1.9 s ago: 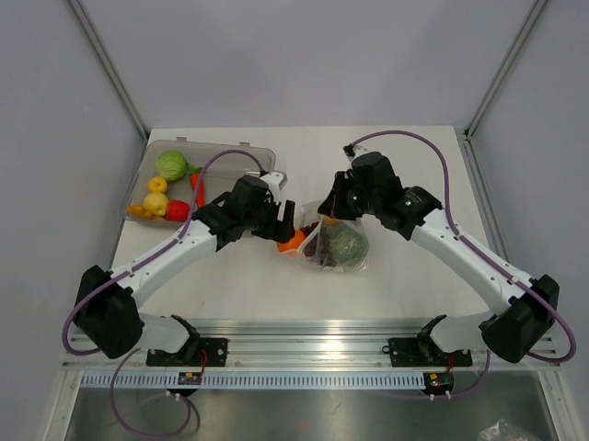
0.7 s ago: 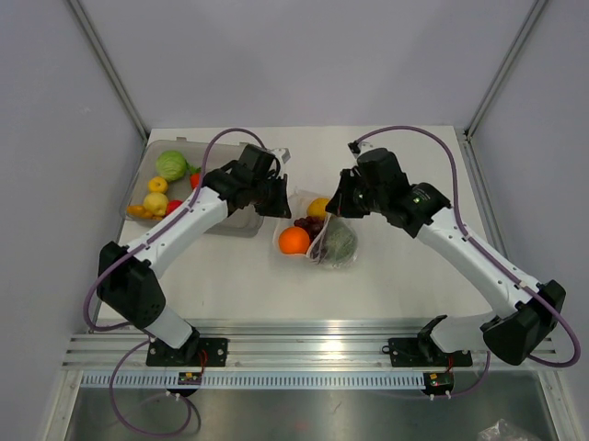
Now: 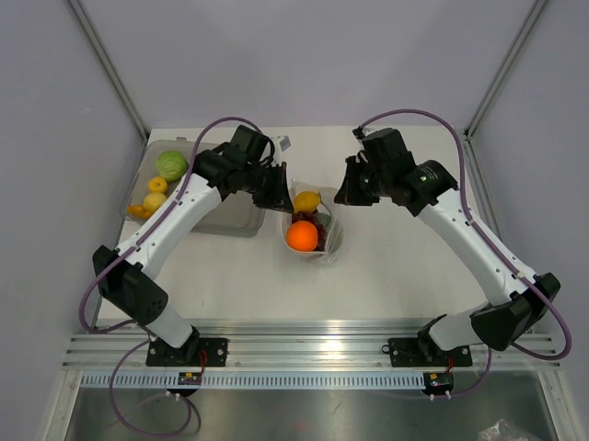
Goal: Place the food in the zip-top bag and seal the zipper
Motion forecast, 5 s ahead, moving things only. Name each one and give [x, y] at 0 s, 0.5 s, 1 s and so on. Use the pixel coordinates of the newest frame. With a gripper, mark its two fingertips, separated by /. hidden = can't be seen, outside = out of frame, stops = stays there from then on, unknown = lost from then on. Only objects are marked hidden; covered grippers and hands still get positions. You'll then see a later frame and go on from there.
clear dotted zip-top bag: [312, 221] [318, 208] [321, 204] [320, 203] [320, 202] [321, 201] [321, 196] stops
orange: [302, 236] [315, 222] [318, 219] [318, 218] [318, 216] [314, 207] [312, 202] [318, 204] stops
dark red grapes: [311, 229] [314, 211] [317, 206] [317, 205] [317, 205] [321, 212] [323, 213] [325, 206] [322, 203] stops
yellow fruit: [306, 201] [309, 192] [313, 187] [312, 187] [313, 186] [311, 184] [310, 180] [305, 179] stops
green netted melon: [324, 231] [326, 218] [329, 213] [329, 213] hidden hidden hidden hidden hidden hidden hidden
robot's left gripper: [293, 210]/[293, 210] [304, 195]/[304, 195] [306, 188]/[306, 188] [306, 186]/[306, 186] [306, 186]/[306, 186] [304, 188]/[304, 188] stops
robot's right gripper: [337, 199]/[337, 199] [337, 184]/[337, 184] [340, 179]/[346, 180] [317, 211]/[322, 210] [319, 228]/[324, 228] [316, 215]/[322, 214] [315, 202]/[321, 202] [314, 205]/[321, 204] [320, 225]/[325, 225] [316, 214]/[322, 214] [320, 214]/[326, 214]

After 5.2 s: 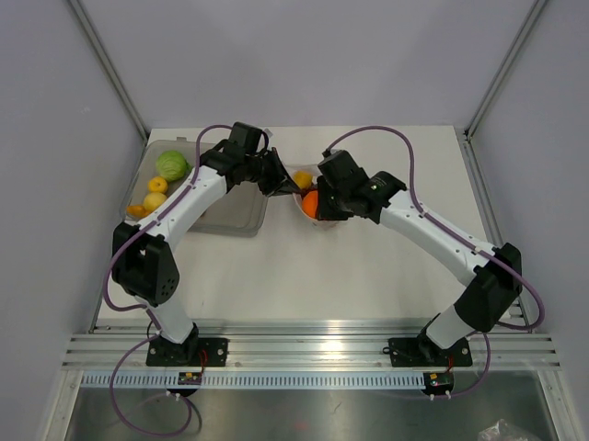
orange: [317, 204] [313, 191] [311, 173] [305, 171] [304, 170] [305, 170] [305, 172] stops
yellow fruit: [302, 180] [297, 180] [294, 185] [289, 195] [288, 198] stops
robot's left gripper: [300, 190]/[300, 190] [300, 191]/[300, 191] [301, 192]/[301, 192] [301, 193]/[301, 193] [303, 191]/[303, 191] [302, 188]/[302, 188] [301, 186]/[301, 186] [301, 188]/[301, 188] [300, 186]/[300, 186] [300, 185]/[300, 185] [291, 182]/[307, 169]
robot's right gripper: [317, 216]/[324, 215] [312, 205]/[319, 204] [308, 184]/[314, 184] [302, 183]/[309, 183] [307, 175]/[319, 174] [330, 167]/[350, 164] [342, 182]/[342, 182] [319, 183]/[341, 178] [314, 171]/[335, 162] [298, 205]/[308, 197] [308, 203]/[308, 203]

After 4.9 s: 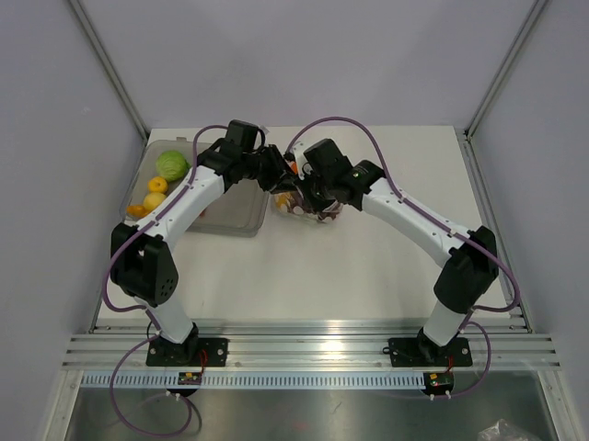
robot's left gripper: [298, 186]/[302, 182] [266, 154]/[278, 150] [252, 197]/[263, 201] [264, 171]/[275, 187] [274, 163]/[283, 181] [283, 174]/[287, 184] [281, 163]/[290, 181] [287, 168]/[291, 177] [288, 175]/[288, 176] [282, 176]/[282, 177] [282, 177]/[282, 178]
robot's right gripper: [307, 205]/[307, 205] [314, 202]/[314, 202] [318, 199]/[318, 199] [316, 203]/[316, 203] [316, 204]/[316, 204] [315, 204]/[315, 204] [315, 204]/[315, 204] [315, 204]/[315, 204] [309, 202]/[319, 192] [288, 178]/[296, 163] [281, 186]/[285, 172]

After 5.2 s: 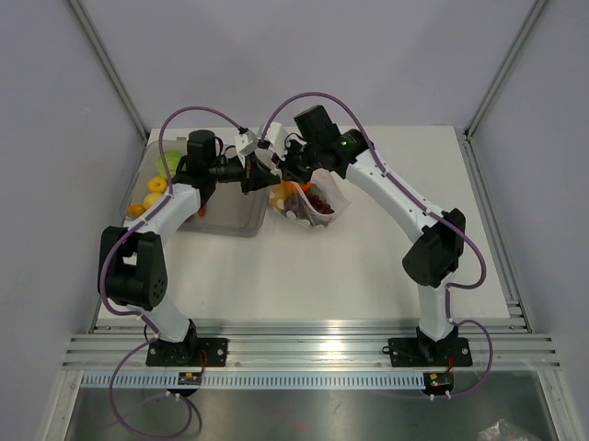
dark red grapes: [314, 206] [311, 211] [313, 209] [314, 208] [313, 208] [313, 208] [311, 210] [309, 212] [307, 213] [304, 214] [304, 219]
robot's right gripper: [284, 178]/[284, 178] [285, 183]/[285, 183] [285, 178]/[285, 178] [283, 180]/[283, 180] [284, 179]/[284, 179] [284, 181]/[286, 178] [282, 167]/[286, 156] [275, 181]/[279, 167] [277, 175]/[278, 172] [274, 177]/[276, 173] [279, 179]/[279, 179]

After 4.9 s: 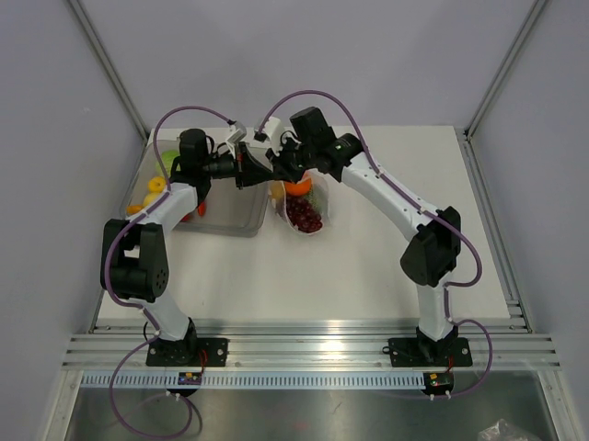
clear dotted zip-top bag: [299, 202] [306, 209] [311, 209] [309, 215] [309, 217] [306, 221] [304, 223] [301, 221] stops
orange: [297, 183] [302, 190] [305, 190] [304, 197] stops
dark red grapes: [303, 214] [309, 220] [314, 220] [313, 226] [313, 228] [312, 231] [310, 232] [303, 231] [297, 231] stops
yellow fruit: [278, 191] [282, 196] [283, 198] [280, 203] [280, 204] [279, 206] [279, 206] [279, 202] stops
green netted melon: [308, 201] [314, 207] [314, 206] [311, 212] [311, 214] [309, 218] stops
robot's left gripper: [276, 175]/[276, 175] [271, 169]/[271, 169] [274, 180]/[275, 199] [283, 177]/[285, 198] [288, 180]/[288, 199] [289, 194]/[289, 194] [289, 191]/[289, 191] [287, 187]/[287, 187] [282, 184]/[282, 184] stops
robot's right gripper: [275, 176]/[275, 175] [286, 188]/[286, 188] [283, 184]/[283, 183] [283, 186]/[283, 186] [283, 187]/[283, 186] [284, 187]/[284, 187] [292, 187]/[293, 187] [295, 186]/[296, 185] [287, 186]/[298, 176] [281, 183]/[293, 175] [286, 181]/[286, 181]

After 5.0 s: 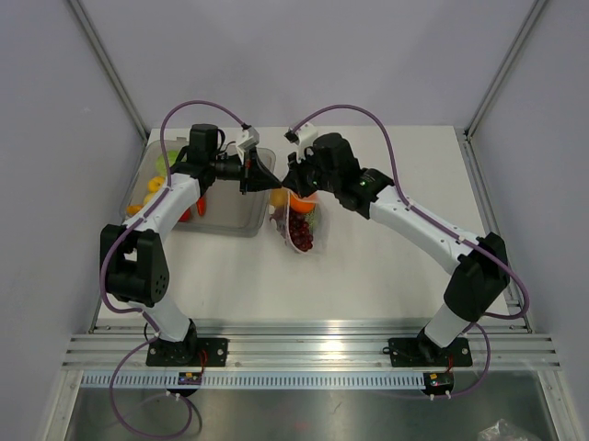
clear dotted zip-top bag: [298, 219] [296, 223] [298, 222] [300, 222] [303, 221] [308, 223] stops
dark red grapes: [298, 231] [295, 233] [298, 233] [301, 232] [306, 231] [313, 232] [318, 233] stops
yellow fruit: [279, 198] [277, 200] [278, 200] [278, 201] [280, 202] [284, 208] [287, 213] stops
robot's left gripper: [282, 184]/[282, 184] [282, 179]/[282, 195] [282, 191]/[282, 191] [282, 188]/[282, 188] [281, 183]/[281, 183] [268, 171]/[268, 171] [291, 176]/[292, 201] [301, 179]/[303, 201] [304, 184]/[306, 195] [308, 186]/[309, 191] [309, 194]/[309, 194]
robot's right gripper: [286, 181]/[286, 181] [283, 188]/[283, 188] [280, 187]/[280, 187] [283, 188]/[283, 188] [293, 190]/[293, 190] [317, 202]/[317, 202] stops

